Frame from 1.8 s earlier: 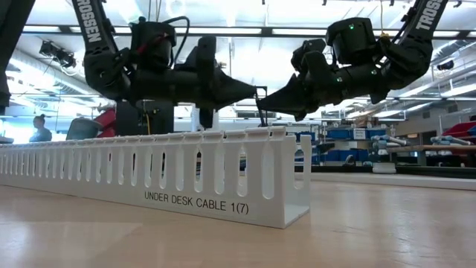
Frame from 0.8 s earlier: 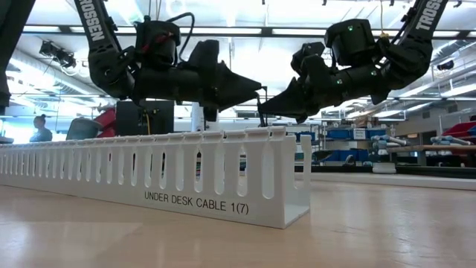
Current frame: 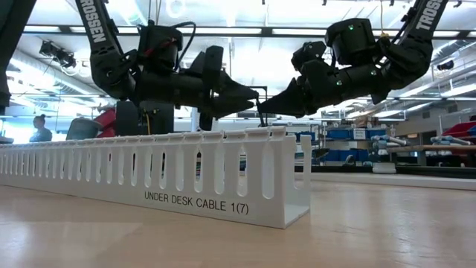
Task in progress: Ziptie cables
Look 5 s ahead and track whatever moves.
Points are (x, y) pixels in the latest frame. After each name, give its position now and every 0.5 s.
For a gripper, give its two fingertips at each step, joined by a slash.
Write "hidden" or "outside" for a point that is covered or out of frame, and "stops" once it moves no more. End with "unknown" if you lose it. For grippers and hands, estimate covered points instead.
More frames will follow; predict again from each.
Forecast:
black zip tie: (264, 132) (264, 131) (264, 135) (262, 135) (253, 139) (240, 145) (232, 164) (222, 164) (213, 155) (209, 156) (205, 156)
robot's left gripper: (254, 103)/(257, 96) (270, 98)/(271, 97) (271, 92)/(271, 92) (269, 100)/(269, 100) (269, 92)/(269, 92) (212, 92)/(212, 92) (203, 97)/(203, 97) (200, 100)/(200, 100) (196, 113)/(196, 113) (184, 135)/(184, 135) (176, 145)/(176, 145)
robot's right gripper: (258, 107)/(258, 107) (257, 107)/(257, 107) (259, 114)/(259, 114) (259, 113)/(260, 116) (257, 121)/(255, 124) (242, 121)/(240, 123) (235, 166)/(234, 165) (215, 156)/(215, 156) (225, 112)/(225, 112) (220, 129)/(221, 131) (209, 144)/(211, 145)

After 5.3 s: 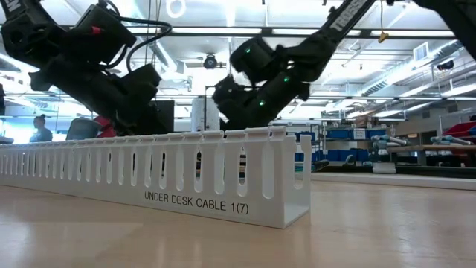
black zip tie: (204, 156) (202, 157) (199, 152) (209, 139) (213, 133) (213, 132) (212, 132) (211, 132) (209, 132) (208, 141) (207, 144)
bundle of multicoloured cables: (219, 173) (219, 173) (218, 172) (217, 166) (217, 163) (217, 162) (217, 162) (217, 162) (217, 162) (216, 167) (216, 169)
robot's left gripper: (176, 145)/(176, 145) (174, 147)/(174, 147) (181, 138)/(181, 138) (180, 114)/(180, 114) (207, 117)/(207, 117) (219, 109)/(222, 108) (203, 107)/(210, 106) (205, 107)/(212, 106) (209, 117)/(210, 117) (213, 127)/(213, 127) (208, 128)/(208, 128)
robot's right gripper: (206, 158)/(209, 159) (206, 164)/(207, 164) (193, 130)/(193, 130) (206, 104)/(206, 104) (208, 99)/(208, 99) (205, 97)/(205, 97) (206, 97)/(206, 97) (205, 96)/(205, 96) (205, 94)/(205, 94) (216, 116)/(216, 117) (226, 124)/(226, 124)

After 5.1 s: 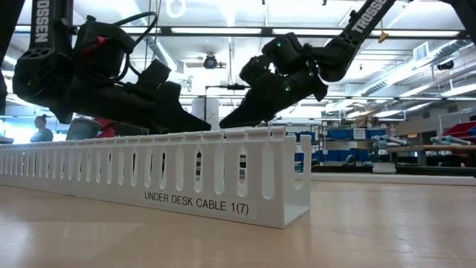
black zip tie: (207, 144) (207, 143) (210, 140) (210, 138) (210, 136) (211, 134) (214, 131) (215, 127) (216, 126) stops
bundle of multicoloured cables: (216, 170) (216, 169) (216, 168) (216, 167) (214, 168) (212, 167) (213, 163) (214, 161) (215, 160) (214, 160) (211, 163)
long white plastic cover strip: (363, 178) (363, 178) (363, 178) (361, 178) (357, 178) (351, 177) stops
robot's left gripper: (208, 128)/(208, 128) (210, 125)/(210, 125) (216, 121)/(216, 121) (215, 122)/(215, 122) (214, 130)/(214, 130) (212, 135)/(212, 135) (217, 123)/(217, 123) (218, 123)/(218, 123) (222, 123)/(222, 123) (222, 121)/(222, 121) (217, 140)/(217, 140)
robot's right gripper: (222, 123)/(221, 124) (210, 112)/(209, 113) (209, 111)/(209, 112) (209, 107)/(209, 107) (216, 79)/(216, 79) (247, 74)/(247, 74) (236, 116)/(236, 117) (225, 109)/(224, 112) (216, 109)/(216, 110) (215, 102)/(215, 102) (223, 70)/(223, 70)

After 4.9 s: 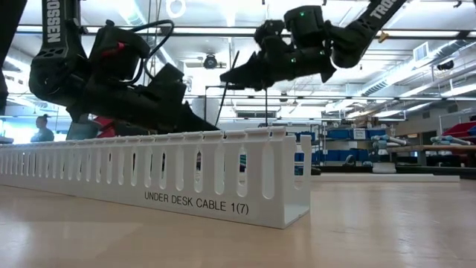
black zip tie: (217, 121) (221, 138) (219, 136) (216, 121) (216, 118) (219, 115) (216, 107) (221, 119) (224, 119) (224, 112) (225, 106)
bundle of multicoloured cables: (211, 162) (208, 164) (208, 160) (210, 155) (210, 152) (213, 150) (212, 157) (207, 164) (210, 161) (213, 156) (214, 153)
long white plastic cover strip: (348, 177) (347, 177) (346, 177) (343, 177) (338, 177) stops
robot's left gripper: (219, 135)/(219, 135) (217, 142)/(217, 141) (213, 129)/(213, 129) (216, 120)/(216, 120) (217, 116)/(217, 116) (222, 112)/(222, 112) (219, 125)/(219, 125) (215, 141)/(215, 141) (217, 133)/(217, 133) (222, 117)/(222, 117) (222, 117)/(222, 117)
robot's right gripper: (221, 76)/(221, 76) (233, 74)/(233, 74) (258, 127)/(258, 128) (222, 110)/(222, 111) (216, 102)/(215, 104) (216, 105)/(216, 105) (217, 88)/(217, 88) (226, 95)/(226, 95) (251, 113)/(251, 113) (231, 127)/(230, 128) (221, 105)/(220, 108)

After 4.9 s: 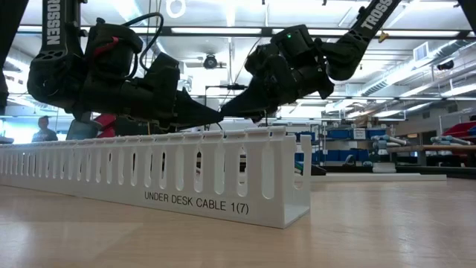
black zip tie: (225, 106) (224, 101) (223, 100) (231, 119) (235, 119) (238, 120) (239, 105) (240, 85) (248, 83) (245, 89) (245, 93)
bundle of multicoloured cables: (213, 154) (217, 151) (218, 153) (217, 158) (215, 158) (213, 159) (215, 148) (224, 135) (233, 131) (232, 136) (231, 137)
robot's left gripper: (221, 118)/(221, 118) (228, 114)/(228, 114) (227, 124)/(227, 123) (224, 128)/(224, 128) (221, 123)/(221, 123) (218, 130)/(218, 130) (219, 113)/(219, 113) (231, 96)/(231, 96) (243, 93)/(243, 93) (243, 98)/(243, 98) (242, 104)/(242, 104)
robot's right gripper: (222, 108)/(221, 110) (220, 105)/(219, 106) (218, 86)/(218, 86) (244, 100)/(244, 100) (295, 132)/(295, 132) (293, 134)/(293, 134) (254, 100)/(254, 100) (247, 85)/(247, 88) (235, 93)/(234, 97) (239, 90)/(238, 94) (242, 97)/(241, 101)

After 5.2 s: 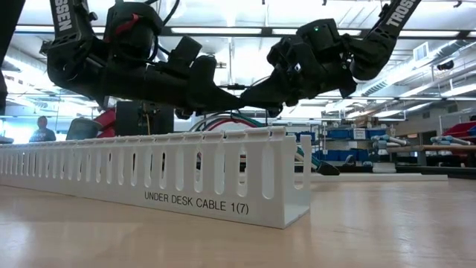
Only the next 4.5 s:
black zip tie: (247, 92) (246, 92) (245, 90) (250, 87) (250, 88) (249, 88) (246, 87) (241, 96) (246, 106) (248, 130)
bundle of multicoloured cables: (232, 136) (231, 140) (230, 144) (232, 139) (233, 136) (233, 135) (233, 135) (230, 144) (222, 157) (224, 156)
robot's left gripper: (242, 104)/(242, 104) (242, 101)/(243, 101) (240, 118)/(240, 118) (242, 106)/(242, 106) (243, 103)/(243, 103) (243, 103)/(244, 103) (244, 101)/(244, 101) (238, 128)/(239, 128) (228, 136)/(229, 136) (229, 132)/(232, 131)
robot's right gripper: (242, 96)/(240, 99) (238, 92)/(238, 92) (245, 69)/(245, 69) (265, 99)/(265, 99) (245, 93)/(243, 97) (243, 90)/(242, 93) (241, 86)/(241, 86) (239, 63)/(239, 64) (272, 115)/(272, 115) (282, 126)/(282, 126)

